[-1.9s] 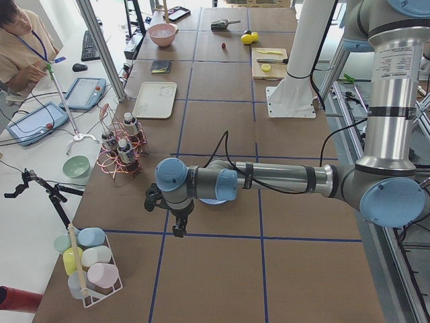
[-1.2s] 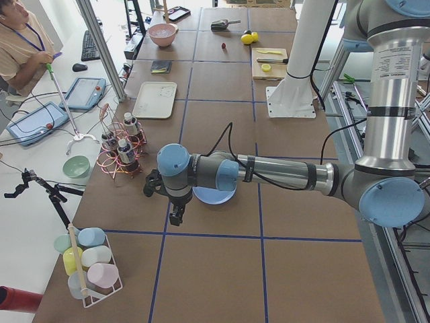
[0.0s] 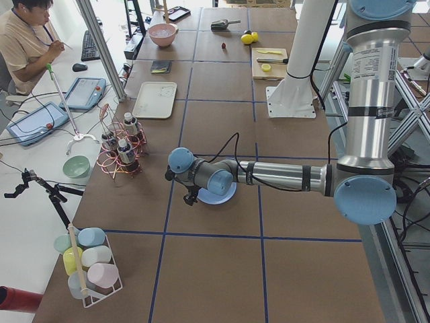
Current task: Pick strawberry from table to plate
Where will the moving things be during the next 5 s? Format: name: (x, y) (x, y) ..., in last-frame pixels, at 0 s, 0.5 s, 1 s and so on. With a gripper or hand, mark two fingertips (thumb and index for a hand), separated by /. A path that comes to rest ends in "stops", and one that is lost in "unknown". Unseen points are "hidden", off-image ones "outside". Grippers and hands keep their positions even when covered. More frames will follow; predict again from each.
blue plate: (214, 186) (214, 186) (214, 186) (215, 181) (217, 175) (217, 149) (217, 120) (218, 92) (217, 94) (216, 96) (216, 98)
left gripper: (189, 205)/(187, 201) (191, 209)/(188, 204) (194, 210)/(191, 206) (198, 205)/(194, 201) (201, 197)/(198, 194) (204, 167)/(202, 164) (208, 135)/(206, 132) (212, 102)/(210, 100) (210, 104)/(209, 102) (209, 106)/(207, 104) (207, 108)/(206, 105)
right gripper: (215, 7)/(215, 5) (215, 8)/(215, 6) (215, 8)/(215, 6) (215, 9)/(215, 7) (215, 9)/(215, 7) (215, 10)/(215, 8) (215, 10)/(215, 8) (216, 10)/(216, 8) (216, 12)/(216, 10) (217, 14)/(217, 12) (218, 19)/(218, 17)
human hand on the right: outside (59, 43)/(65, 46) (60, 45)/(66, 49) outside outside outside outside (60, 46)/(67, 50) (60, 48)/(67, 52) (59, 51)/(66, 55) (59, 52)/(66, 56)

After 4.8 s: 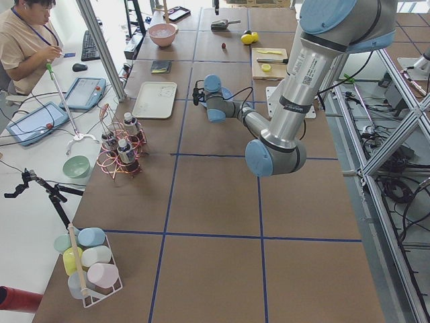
red strawberry: (223, 46) (223, 46) (223, 46) (223, 46) (223, 46) (223, 46) (221, 49) (216, 57) (211, 65) hidden hidden
left gripper: (208, 108)/(206, 105) (205, 108)/(204, 105) (203, 108)/(202, 105) (201, 108)/(200, 104) (201, 108)/(200, 104) (201, 108)/(200, 104) (201, 108)/(200, 105) (200, 110)/(199, 106) (199, 112)/(198, 109) (191, 120)/(190, 117) (185, 126)/(185, 122)
right gripper: (217, 15)/(217, 13) (219, 25)/(219, 23) (220, 36)/(220, 34) (222, 46)/(222, 43) (222, 47)/(222, 44) (223, 47)/(223, 45) (221, 51)/(221, 49) (216, 59)/(216, 56) (211, 68)/(211, 65) (212, 86)/(212, 83) (213, 97)/(213, 94)

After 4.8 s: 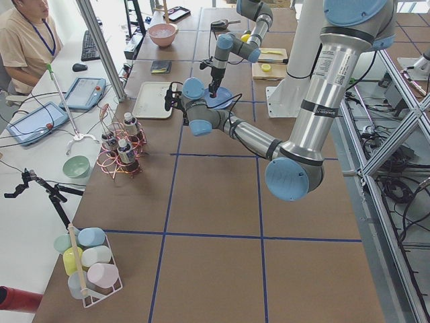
left gripper: (185, 125)/(185, 122) (185, 126)/(185, 122) (185, 127)/(185, 123) (185, 128)/(185, 124) (185, 128)/(185, 124) (185, 128)/(185, 124) (181, 133)/(182, 129) (163, 156)/(164, 152) (158, 179)/(159, 175) (159, 200)/(159, 195) (165, 216)/(165, 211)
right gripper: (212, 97)/(212, 94) (214, 99)/(214, 95) (215, 100)/(215, 97) (215, 100)/(215, 96) (213, 99)/(213, 95) (210, 95)/(210, 91) (209, 68)/(210, 65) (205, 42)/(206, 39) (205, 27)/(206, 25) (207, 17)/(207, 15) (208, 11)/(208, 9)
human hand on the left: outside outside outside outside outside outside outside (38, 40)/(36, 37) (42, 43)/(42, 42) (46, 46)/(51, 48) (49, 49)/(57, 52)

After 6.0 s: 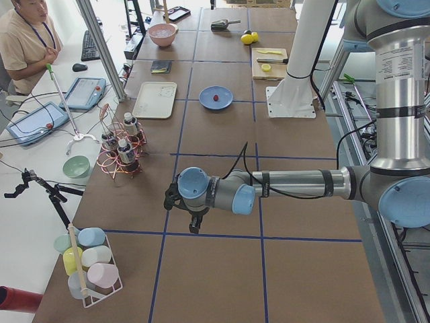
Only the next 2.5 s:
left gripper: (193, 233)/(193, 228) (185, 228)/(185, 224) (178, 225)/(178, 221) (179, 231)/(179, 226) (181, 238)/(181, 232) (183, 245)/(183, 239)
right gripper: (212, 9)/(212, 7) (210, 10)/(210, 8) (207, 11)/(207, 9) (205, 10)/(205, 8) stops

